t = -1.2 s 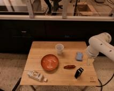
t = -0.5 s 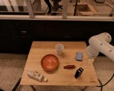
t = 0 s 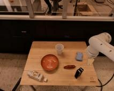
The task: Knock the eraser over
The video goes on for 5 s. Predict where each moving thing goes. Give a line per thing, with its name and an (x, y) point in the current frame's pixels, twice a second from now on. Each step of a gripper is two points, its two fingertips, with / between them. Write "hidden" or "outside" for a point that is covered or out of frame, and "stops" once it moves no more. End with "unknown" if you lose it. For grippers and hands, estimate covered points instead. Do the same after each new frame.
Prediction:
black eraser: (79, 73) (79, 73) (79, 73) (79, 73) (79, 73) (79, 73) (79, 74) (78, 74) (78, 75) (77, 76) (76, 77)
robot's right gripper: (88, 66)/(85, 53) (88, 67)/(85, 54) (88, 74)/(83, 60) (87, 77)/(83, 63) (86, 78)/(82, 66) (84, 75)/(83, 71) (83, 75)/(83, 74) (82, 75)/(82, 74) (81, 75)/(80, 74) (79, 76)/(79, 75) (78, 76)/(77, 75)

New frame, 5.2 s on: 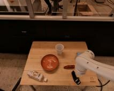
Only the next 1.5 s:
robot's right gripper: (77, 77)/(77, 75) (77, 78)/(76, 76) (76, 78)/(75, 77) (75, 78)/(75, 77)

